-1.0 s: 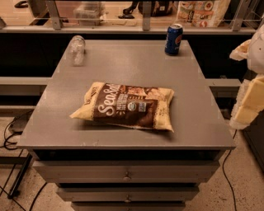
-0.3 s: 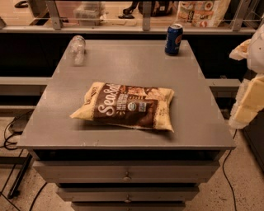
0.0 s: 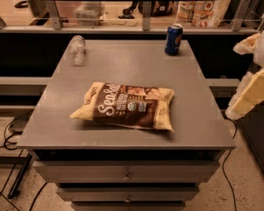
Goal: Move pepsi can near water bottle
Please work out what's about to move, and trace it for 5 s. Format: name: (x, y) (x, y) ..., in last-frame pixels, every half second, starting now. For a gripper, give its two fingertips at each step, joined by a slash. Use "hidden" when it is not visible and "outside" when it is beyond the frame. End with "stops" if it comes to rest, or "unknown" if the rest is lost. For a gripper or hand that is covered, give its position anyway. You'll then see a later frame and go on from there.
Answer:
robot gripper: (230, 115)/(236, 49) (222, 93)/(235, 34) (218, 84)/(233, 29) (209, 77)/(229, 27) (200, 66)/(225, 25) (192, 55)/(220, 22) (187, 51)/(215, 23) (180, 47)/(210, 23) (172, 45)/(202, 25) (165, 43)/(193, 26) (158, 41)/(184, 27)

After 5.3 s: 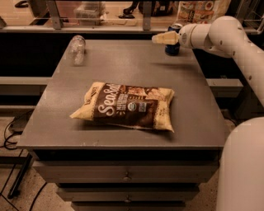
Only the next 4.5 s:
blue pepsi can: (174, 40) (171, 40) (166, 36) (158, 31) (149, 29) (137, 29) (119, 30) (105, 37) (99, 43) (98, 47)
robot gripper: (154, 39)/(178, 27) (161, 36)/(171, 29) (160, 32)/(165, 26) (151, 27)/(156, 21) (143, 26)/(147, 19) (131, 26)/(135, 19) (113, 28)/(117, 21) (99, 35)/(103, 28) (92, 40)/(96, 33) (90, 43)/(94, 36)

